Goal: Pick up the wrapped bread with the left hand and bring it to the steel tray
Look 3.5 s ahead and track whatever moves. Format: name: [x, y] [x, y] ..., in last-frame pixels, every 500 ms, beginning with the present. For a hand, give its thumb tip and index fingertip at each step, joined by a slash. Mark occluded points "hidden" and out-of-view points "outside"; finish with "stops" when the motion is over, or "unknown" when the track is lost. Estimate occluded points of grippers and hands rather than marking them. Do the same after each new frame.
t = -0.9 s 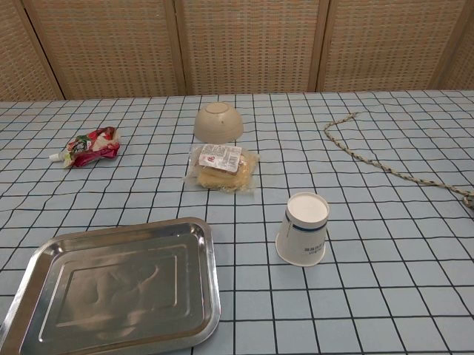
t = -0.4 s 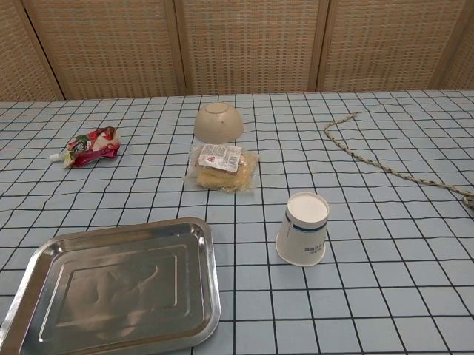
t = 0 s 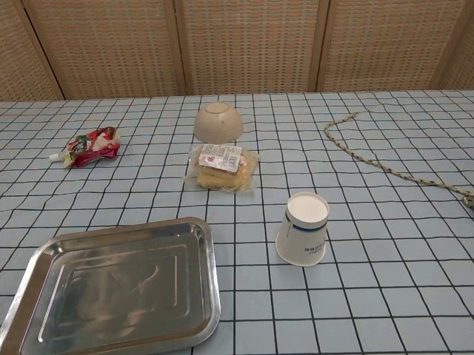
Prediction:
wrapped bread: [223, 169] [223, 169] [223, 169] [223, 169] [217, 166] [199, 144] [142, 210] [156, 290]
left robot hand: outside [80, 150]/[123, 80] [142, 168]/[183, 109] [193, 185]/[231, 135] [212, 183]/[238, 145] [202, 160]/[222, 124] [139, 230]/[173, 183] [88, 285]/[165, 220]

